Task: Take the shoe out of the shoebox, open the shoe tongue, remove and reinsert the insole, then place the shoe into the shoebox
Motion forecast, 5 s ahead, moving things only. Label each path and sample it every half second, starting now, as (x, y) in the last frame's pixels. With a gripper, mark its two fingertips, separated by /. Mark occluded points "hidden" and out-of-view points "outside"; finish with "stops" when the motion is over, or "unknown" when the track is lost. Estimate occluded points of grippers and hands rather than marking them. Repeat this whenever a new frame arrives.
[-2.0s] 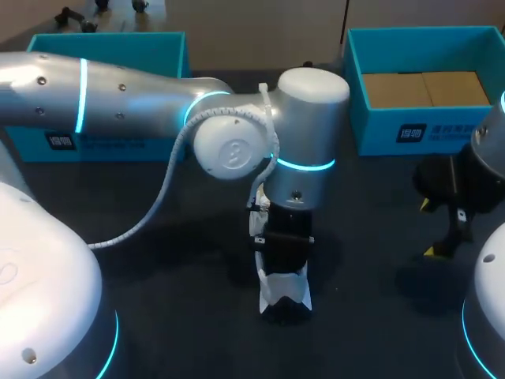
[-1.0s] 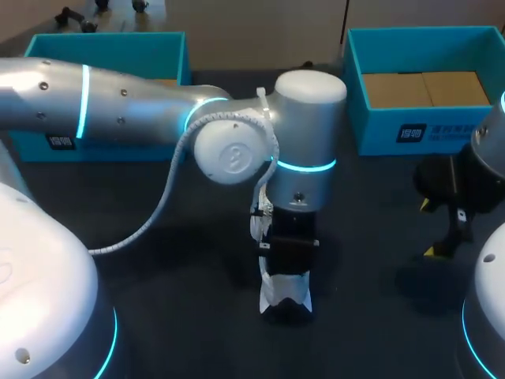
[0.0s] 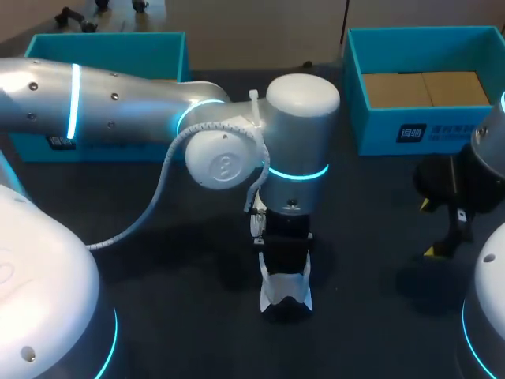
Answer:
robot's left gripper: (277, 281)/(276, 281) (280, 272)/(279, 272) (281, 261)/(280, 261) (282, 255)/(281, 255) (298, 252)/(270, 254) (301, 243)/(259, 248) (298, 237)/(254, 241) (299, 230)/(255, 235) (297, 201)/(257, 208) (275, 207)/(264, 208) (281, 234)/(270, 235)

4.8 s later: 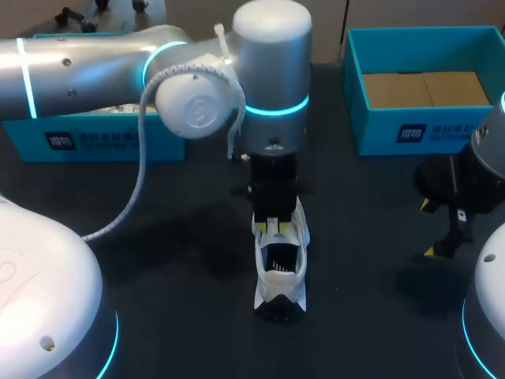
robot's left gripper: (277, 230)/(266, 230) (283, 224)/(271, 225) (284, 233)/(269, 234) (277, 213)/(249, 219) (285, 203)/(241, 218) (276, 213)/(243, 240) (265, 225)/(250, 258) (273, 241)/(268, 279) (271, 258)/(268, 298) (282, 272)/(282, 312) (284, 284)/(285, 313)

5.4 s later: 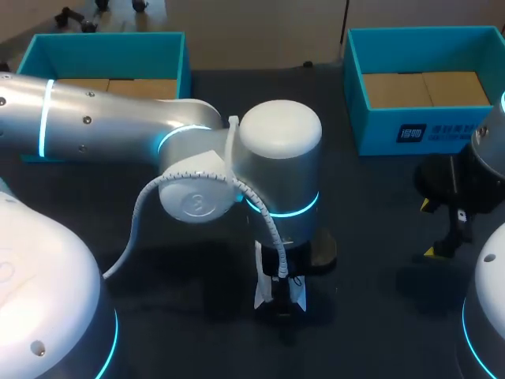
white sneaker: (280, 251) (280, 251) (271, 216) (262, 181) (253, 145) (207, 99) (161, 52) (150, 42) (122, 21) (99, 11) (83, 10)
robot's left gripper: (281, 285)/(283, 313) (282, 296)/(283, 311) (283, 292)/(284, 299) (273, 247)/(273, 254) (246, 196)/(245, 202) (205, 130)/(204, 136) (156, 86)/(155, 90) (152, 82)/(152, 87) (105, 33)/(104, 37) (80, 13)/(79, 16) (79, 9)/(78, 12)

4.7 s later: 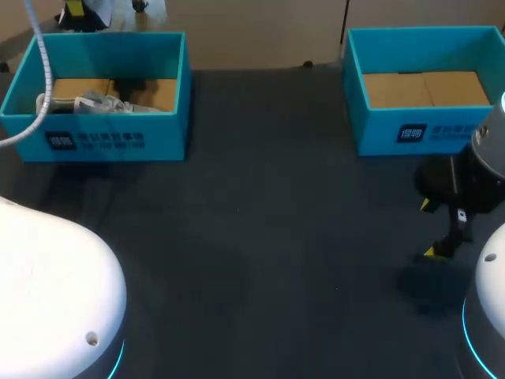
white sneaker: (91, 11) (77, 9) (68, 7) (62, 7) (77, 10) (86, 15) (82, 27) (89, 29) (97, 38) (97, 47) (98, 53)
robot's left gripper: (80, 11)/(79, 15) (70, 3)/(70, 6) outside/(61, 2) outside (30, 6)/(23, 7) (28, 13)/(21, 13) (20, 22)/(13, 21) (28, 26)/(21, 25) (39, 37)/(32, 36) (37, 45)/(31, 44) (37, 52)/(30, 51)

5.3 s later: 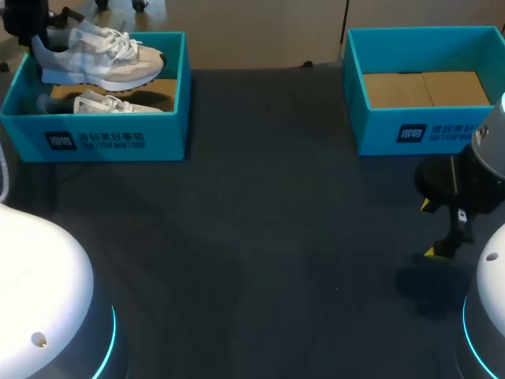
white sneaker: (99, 57) (103, 54) (107, 61) (110, 69) (112, 76) stops
robot's left gripper: (40, 56)/(33, 55) (43, 54)/(37, 53) (48, 62)/(42, 61) (53, 69)/(46, 68) (56, 74)/(49, 73) (59, 78)/(53, 77) (61, 78)/(54, 77) (67, 77)/(54, 75) (74, 75)/(52, 72) (75, 64)/(42, 62) (63, 44)/(28, 43)

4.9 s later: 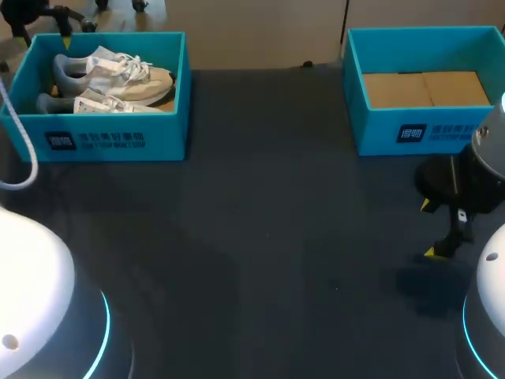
robot's left gripper: (66, 46)/(32, 45) (50, 48)/(14, 48) (39, 65)/(1, 65) (37, 70)/outside (43, 89)/(5, 87) (51, 101)/(15, 99) (55, 110)/(25, 108) (57, 116)/(30, 115) (56, 120)/(34, 120) (57, 125)/(36, 124) (56, 127)/(39, 126)

